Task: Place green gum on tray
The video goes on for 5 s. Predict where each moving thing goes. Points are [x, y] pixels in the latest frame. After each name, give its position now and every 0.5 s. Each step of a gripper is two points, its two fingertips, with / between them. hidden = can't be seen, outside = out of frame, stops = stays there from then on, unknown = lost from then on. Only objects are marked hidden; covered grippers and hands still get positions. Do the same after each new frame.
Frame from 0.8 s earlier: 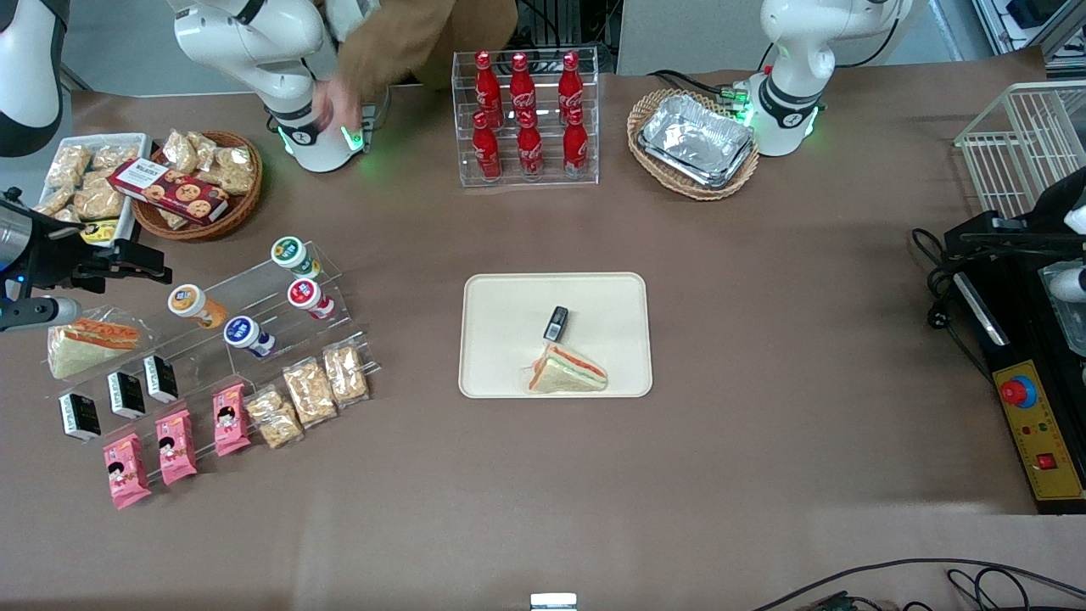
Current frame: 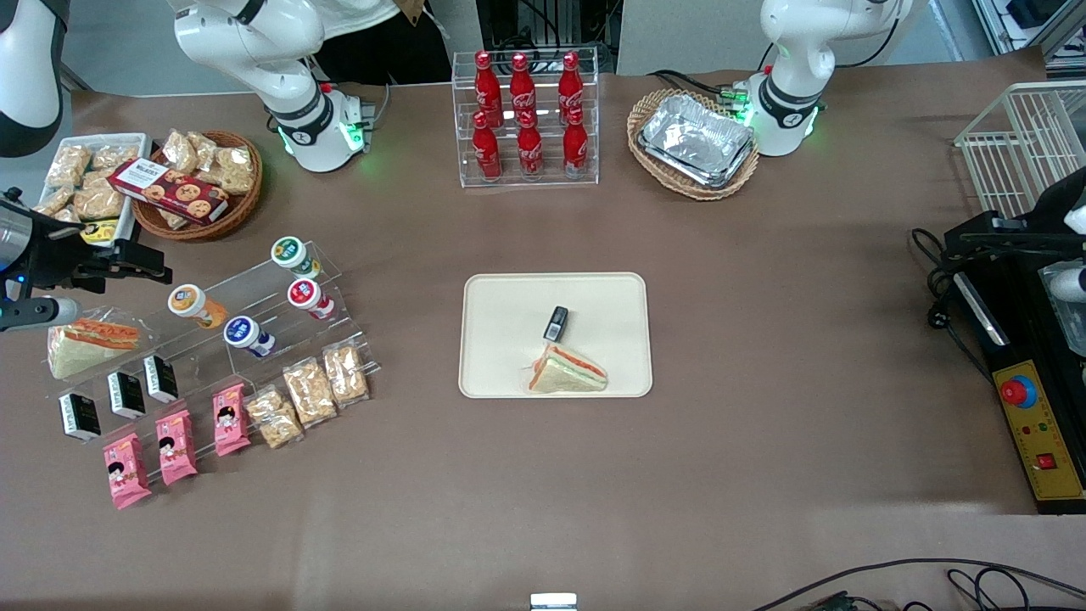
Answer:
green-lidded gum bottle: [295, 256] [295, 256] [295, 256] [295, 256] [295, 256] [295, 256] [295, 256] [282, 246] [290, 230] [366, 227] hidden
gripper: [110, 286]/[170, 277] [146, 285]/[204, 274] [183, 263]/[237, 251] [217, 255]/[266, 244] [252, 249]/[300, 239] [266, 257]/[312, 246] [283, 258]/[312, 250] [263, 241]/[293, 233] [240, 227]/[275, 219] [354, 217]/[389, 214] [436, 230]/[467, 229]

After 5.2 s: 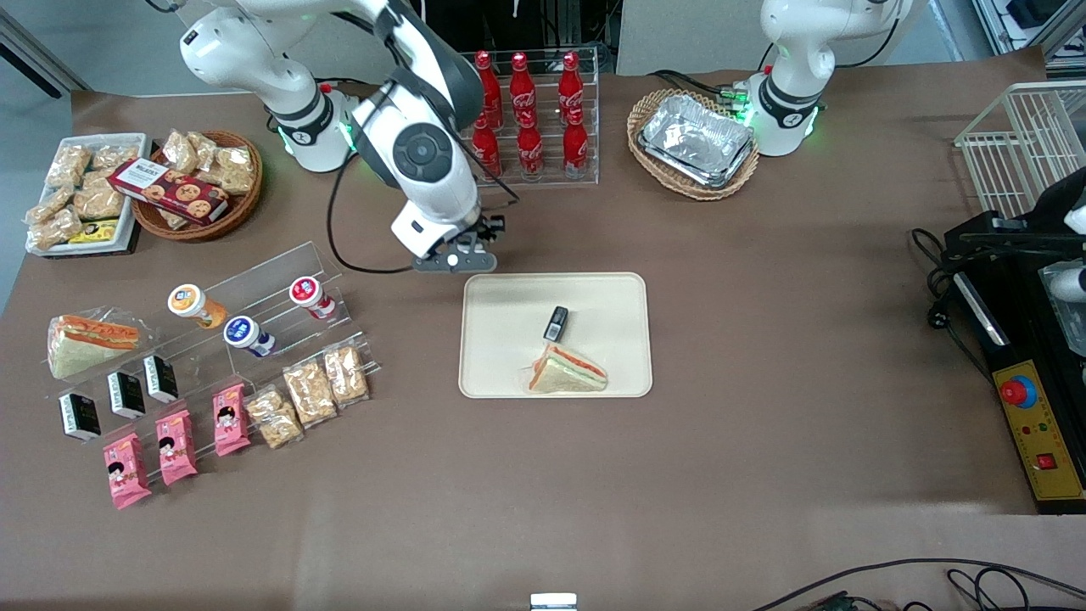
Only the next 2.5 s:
gripper: [456, 241]/[486, 240] [479, 269]/[507, 268] [487, 279]/[514, 278] [483, 283]/[522, 281] [452, 291]/[498, 290] [351, 298]/[403, 296]

